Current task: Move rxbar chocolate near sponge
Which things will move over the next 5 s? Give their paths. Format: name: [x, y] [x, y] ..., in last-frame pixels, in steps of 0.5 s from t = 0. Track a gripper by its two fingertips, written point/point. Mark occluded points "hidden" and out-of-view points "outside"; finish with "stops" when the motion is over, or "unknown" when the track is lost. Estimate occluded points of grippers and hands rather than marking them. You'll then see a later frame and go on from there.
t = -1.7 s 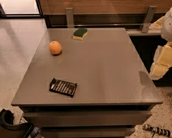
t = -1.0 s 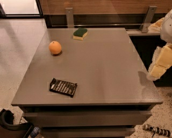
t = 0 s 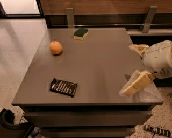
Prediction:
robot gripper: [130, 47]/[121, 94] [110, 55]/[100, 99] [102, 58]/[90, 102] [97, 59]/[84, 103] [88, 60]/[71, 104] [80, 61]/[62, 102] [77, 64]/[58, 103] [74, 68]/[57, 105] [71, 70]/[57, 104] [69, 72]/[56, 103] [67, 73]/[56, 103]

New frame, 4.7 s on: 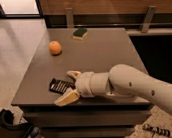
black rxbar chocolate bar: [63, 88] [63, 88] [63, 88] [63, 88] [63, 88] [63, 88] [63, 86] [63, 85] [63, 85] [71, 67] [78, 52]
robot gripper: [68, 73]/[56, 103] [67, 73]/[56, 103] [66, 74]/[56, 103] [67, 73]/[55, 103] [71, 70]/[55, 104] [71, 69]/[54, 102] [65, 74]/[55, 94] [62, 77]/[56, 88] [61, 78]/[55, 89] [70, 60]/[65, 70] [77, 45]/[73, 53]

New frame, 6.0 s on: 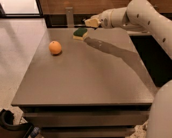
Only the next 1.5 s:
black rxbar chocolate bar: [90, 23] [95, 28] [96, 30] [96, 32]
robot gripper: [89, 19]/[85, 22] [92, 23]/[89, 26] [94, 26]/[90, 29] [94, 28]/[91, 31]

